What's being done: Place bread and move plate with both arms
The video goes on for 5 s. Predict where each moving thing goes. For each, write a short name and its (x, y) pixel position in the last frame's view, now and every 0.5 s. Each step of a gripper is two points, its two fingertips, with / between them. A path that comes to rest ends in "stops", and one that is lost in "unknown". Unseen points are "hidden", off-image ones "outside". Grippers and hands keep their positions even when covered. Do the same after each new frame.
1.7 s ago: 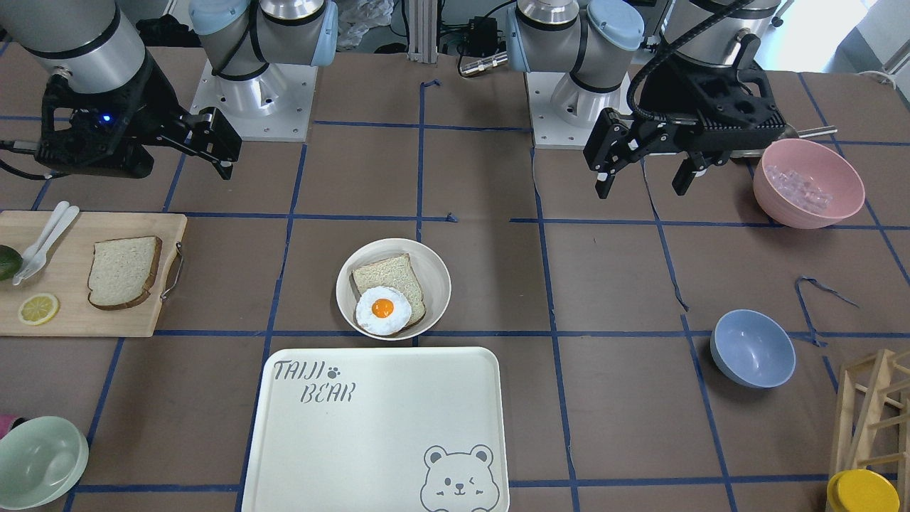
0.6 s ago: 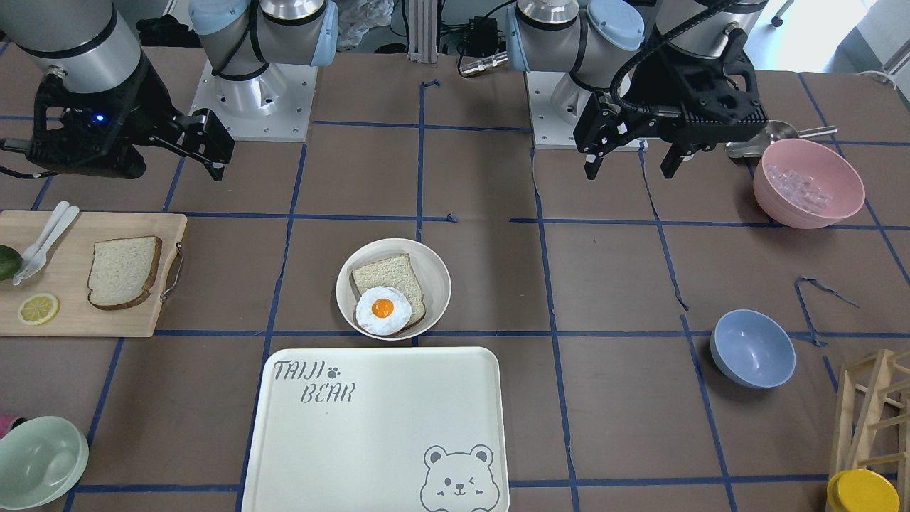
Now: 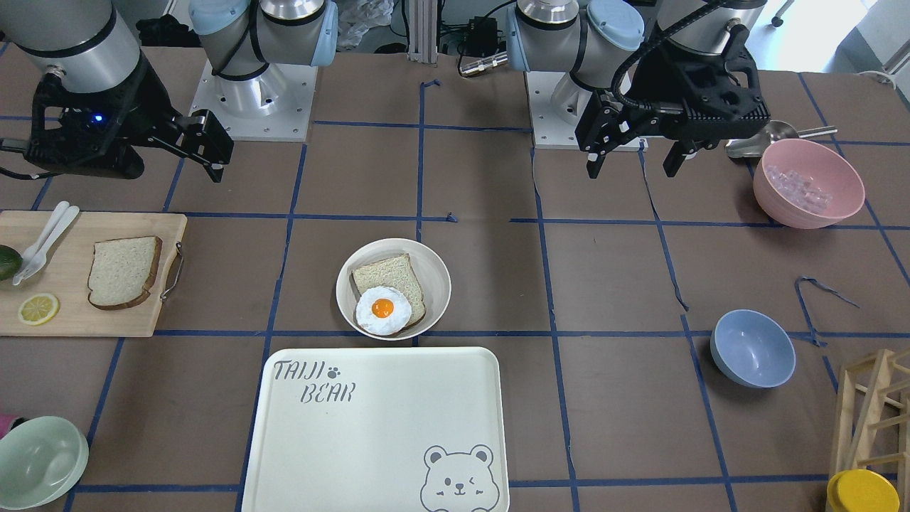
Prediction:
robot's left gripper: (664, 171)/(594, 173) (663, 169)/(593, 171) (657, 175)/(588, 177) (587, 211)/(528, 216) (515, 247)/(465, 250) (484, 264)/(441, 271) (467, 276)/(427, 285) (463, 282)/(429, 290) (484, 282)/(434, 290) (548, 252)/(491, 256) (571, 233)/(513, 235)
robot's right gripper: (217, 176)/(143, 170) (218, 176)/(144, 170) (218, 176)/(144, 170) (217, 176)/(143, 169) (155, 199)/(86, 185) (122, 239)/(69, 218) (129, 268)/(79, 246) (134, 293)/(99, 272) (147, 302)/(121, 284) (150, 303)/(126, 285) (149, 300)/(132, 288)

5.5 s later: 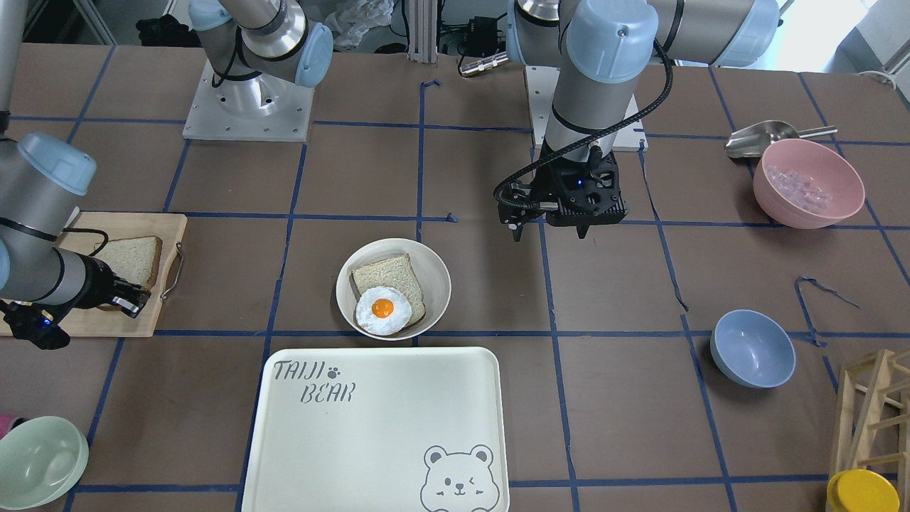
bread slice with dark crust: (124, 272) (123, 270) (131, 267) (159, 260) (235, 269) (314, 282) (338, 283) (363, 285) (382, 287) (385, 292) (385, 294)
robot's right gripper: (146, 298)/(139, 293) (141, 295)/(139, 293) (123, 281)/(120, 279) (127, 267)/(124, 264) (251, 285)/(248, 282) (338, 296)/(336, 294) (386, 289)/(383, 287) (394, 290)/(392, 288) (400, 300)/(396, 297) (414, 310)/(392, 292) (397, 311)/(349, 281)

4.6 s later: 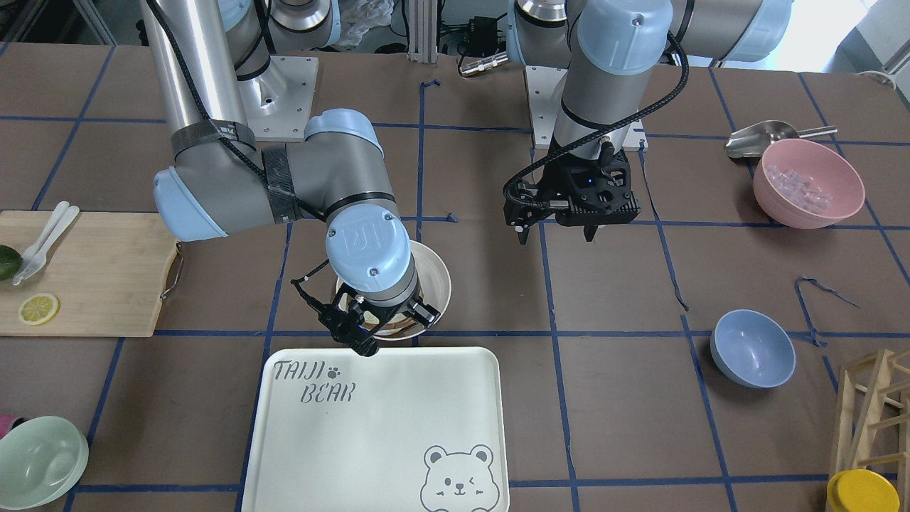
bread slice with dark crust: (385, 293) (385, 294) (385, 294) (385, 294) (384, 294) (384, 294) (384, 294) (381, 296) (376, 307) (371, 341) (367, 376)
round white plate: (394, 289) (394, 289) (394, 289) (394, 289) (393, 289) (393, 289) (392, 289) (390, 291) (386, 301) (385, 336) (384, 372)
pale bread slice: (388, 287) (388, 287) (388, 287) (388, 288) (388, 288) (388, 289) (388, 289) (386, 291) (382, 301) (380, 337) (378, 373)
robot's left gripper: (584, 236)/(525, 240) (579, 236)/(521, 240) (533, 240)/(483, 246) (481, 252)/(437, 265) (460, 265)/(418, 279) (454, 267)/(418, 279) (454, 267)/(422, 277) (441, 272)/(432, 275) (437, 279)/(435, 279) (450, 299)/(448, 300) (447, 350)/(444, 350)
robot's right gripper: (416, 311)/(389, 290) (385, 310)/(335, 281) (307, 276)/(240, 270) (272, 224)/(198, 223) (249, 212)/(173, 208) (238, 198)/(161, 194) (239, 192)/(162, 191) (244, 186)/(169, 184) stops

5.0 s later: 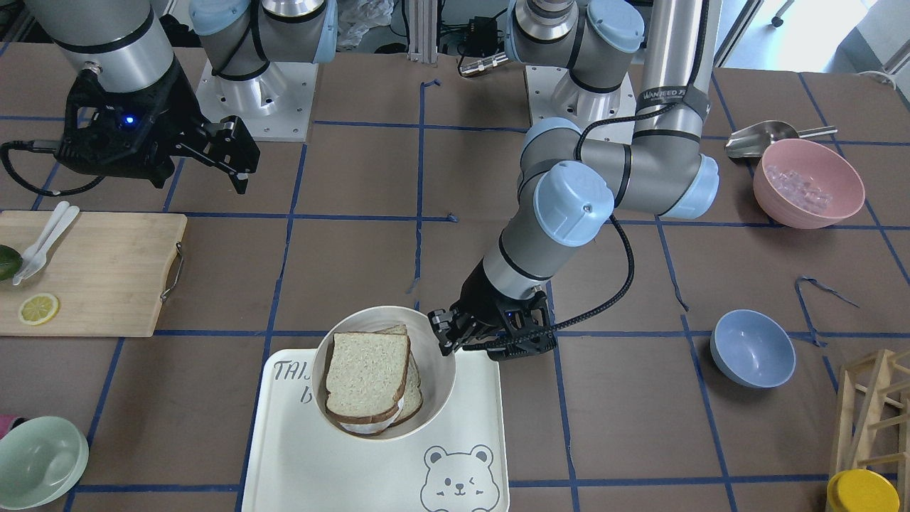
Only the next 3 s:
bread slice with dark crust: (367, 375) (365, 406) (363, 437) (363, 452) stops
round white plate: (384, 371) (381, 401) (378, 430) (377, 445) stops
pale bread slice: (378, 373) (375, 402) (373, 431) (371, 445) stops
robot's left gripper: (447, 349)/(444, 349) (439, 407)/(437, 407) (437, 421)/(434, 422) (459, 423)/(427, 429) (561, 352)/(494, 352) (641, 237)/(570, 234) (644, 210)/(574, 206)

